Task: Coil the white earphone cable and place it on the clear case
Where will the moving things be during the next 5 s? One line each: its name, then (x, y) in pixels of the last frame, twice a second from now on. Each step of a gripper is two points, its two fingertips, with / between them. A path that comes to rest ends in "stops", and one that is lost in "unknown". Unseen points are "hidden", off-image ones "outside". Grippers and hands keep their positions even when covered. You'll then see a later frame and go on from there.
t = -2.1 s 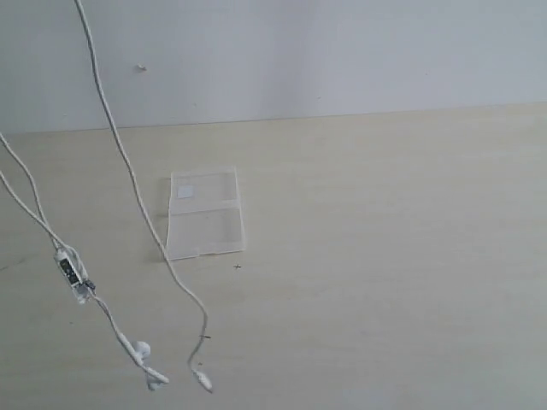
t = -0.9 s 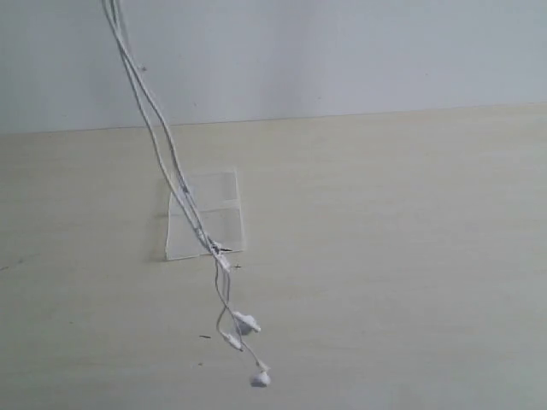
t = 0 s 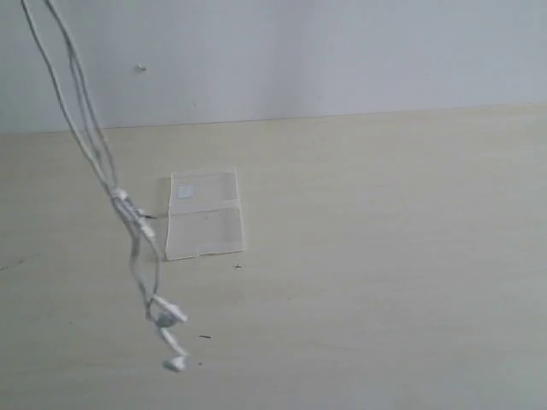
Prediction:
white earphone cable: (121, 205) (147, 202) (54, 246) (178, 188) (95, 208) (49, 223) (69, 212) (86, 225) (73, 238) (70, 231) (74, 209)
robot's left gripper: outside outside outside/(14, 50) (11, 18)/(35, 43) outside/(34, 16) (62, 35)/(62, 36) (46, 42)/(47, 43) (17, 33)/(18, 34) outside outside outside

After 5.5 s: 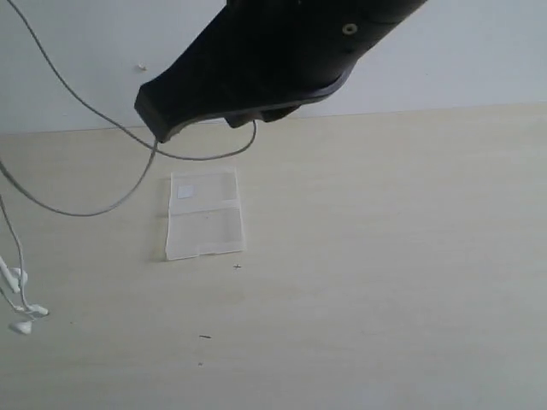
white earphone cable: (77, 188) (64, 211) (50, 233) (39, 224) (57, 246) (46, 235) (52, 212) (59, 206) (61, 202) (60, 205) (55, 191)
robot's right gripper: (221, 114)/(226, 112) (238, 200)/(303, 144) (145, 328)/(229, 240) (88, 282)/(182, 179) (60, 177)/(139, 117) (96, 111)/(179, 77) (15, 84)/(114, 48) outside/(102, 77) outside/(87, 119) outside/(87, 115) outside/(71, 140)

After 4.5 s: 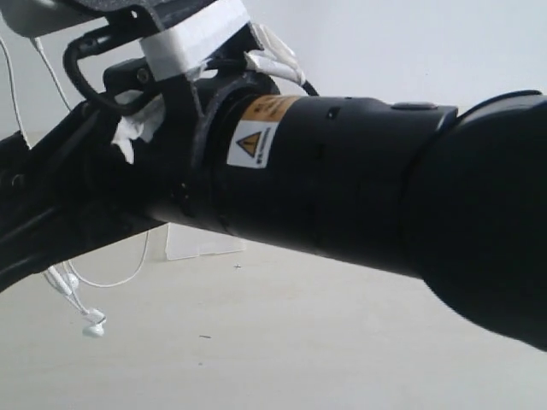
white earphone cable: (60, 205) (55, 191) (54, 188) (59, 186) (56, 180) (58, 188) (59, 207) (62, 218) (44, 273) (53, 286) (47, 265)
robot's right gripper: outside/(87, 115) outside/(71, 140) outside/(57, 145) outside/(62, 127) (2, 150)/(29, 140) (5, 173)/(33, 162) outside/(67, 142) outside/(101, 131) (58, 152)/(138, 87) (29, 191)/(95, 107) (132, 138)/(177, 94)

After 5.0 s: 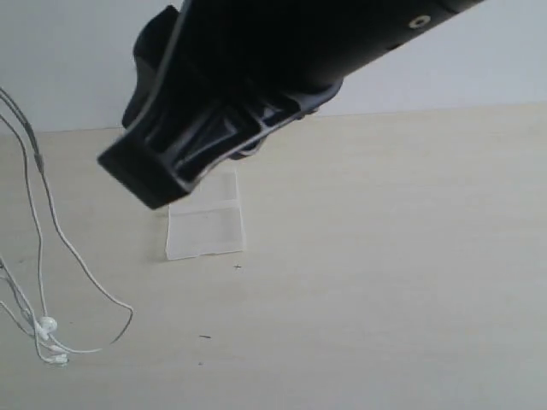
white earphone cable: (47, 265) (77, 243) (73, 243) (73, 239) (71, 241) (73, 237) (74, 235) (77, 234) (73, 226) (73, 205) (70, 207)
robot's left gripper: outside (20, 99)/(20, 101) (22, 92)/(21, 94) (14, 78)/(14, 80) (6, 71)/(6, 74) (5, 59)/(4, 61) (5, 58)/(4, 61) outside outside outside outside
robot's right gripper: (132, 138)/(177, 94) (135, 83)/(172, 41) (43, 76)/(85, 12) outside/(40, 95) (18, 150)/(55, 96) (33, 205)/(67, 153) (44, 194)/(60, 168) (83, 205)/(84, 203) (57, 217)/(58, 215) (40, 218)/(59, 189) outside/(16, 193)

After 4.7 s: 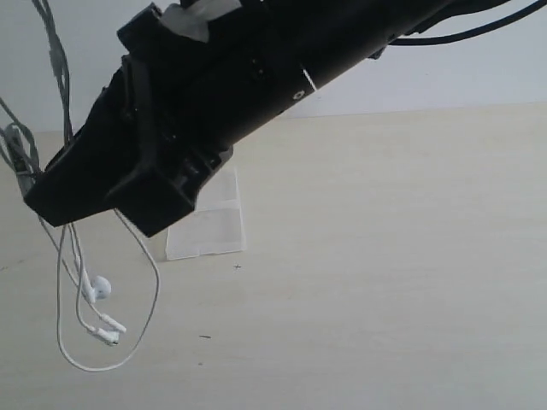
white earphone cable: (73, 209) (68, 205) (60, 209) (68, 213) (76, 216) (81, 211) (75, 196) (64, 195) (75, 193) (71, 195) (55, 199)
robot's right gripper: (26, 210)/(48, 179) outside/(23, 192) (6, 247)/(24, 223) (6, 234)/(9, 229) (37, 232)/(39, 229) (62, 218)/(65, 216) (36, 201)/(38, 199) outside/(31, 175) outside/(18, 179) outside outside

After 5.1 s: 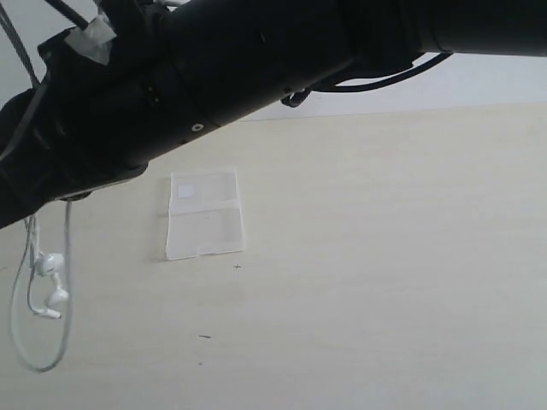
white earphone cable: (41, 201) (68, 192) (81, 175) (106, 172) (110, 158) (118, 192) (137, 263) (127, 247) (103, 205) (114, 195) (133, 193)
robot's left gripper: outside outside outside outside outside outside outside (54, 174)/(53, 182) (82, 208)/(85, 215) (61, 167)/(71, 177) (39, 128)/(73, 155)
robot's right gripper: outside (17, 189)/(18, 188) (52, 180)/(53, 179) (74, 175)/(75, 175) (84, 141)/(84, 141) (115, 172)/(115, 171) (182, 265)/(182, 265) (73, 219)/(73, 218) (45, 172)/(45, 171) (106, 161)/(107, 160) (145, 171)/(146, 171)

